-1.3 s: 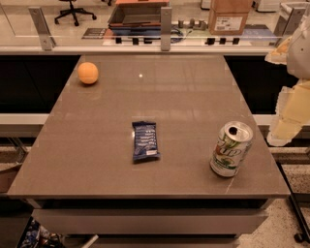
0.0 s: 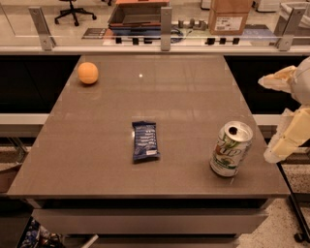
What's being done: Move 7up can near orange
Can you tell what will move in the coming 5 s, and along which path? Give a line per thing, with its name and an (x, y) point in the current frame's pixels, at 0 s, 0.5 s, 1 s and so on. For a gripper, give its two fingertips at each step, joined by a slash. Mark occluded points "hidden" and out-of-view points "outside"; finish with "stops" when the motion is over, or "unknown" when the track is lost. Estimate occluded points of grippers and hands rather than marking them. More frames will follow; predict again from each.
7up can: (231, 149) (231, 149) (231, 149) (231, 149) (231, 149) (230, 147) (230, 146) (227, 140) (220, 118) (199, 93) (178, 69)
cream two-finger gripper: (259, 82)/(266, 158) (250, 95)/(258, 170) (246, 104)/(253, 177) (242, 110)/(249, 182) (231, 119)/(234, 177) (231, 127)/(229, 165) (231, 129)/(225, 159) (229, 122)/(223, 153) (221, 101)/(215, 128) (199, 79)/(191, 102) (177, 57)/(168, 76)

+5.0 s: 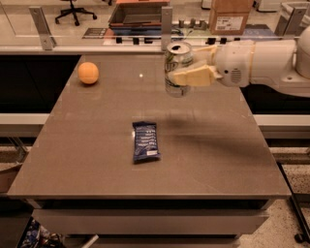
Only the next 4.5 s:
7up can: (178, 69) (153, 66) (132, 66) (119, 69) (114, 70) stops
cream two-finger gripper: (177, 57)/(168, 76) (153, 54)/(143, 72) (132, 55)/(123, 73) (119, 58)/(111, 75) (114, 59)/(106, 75) stops

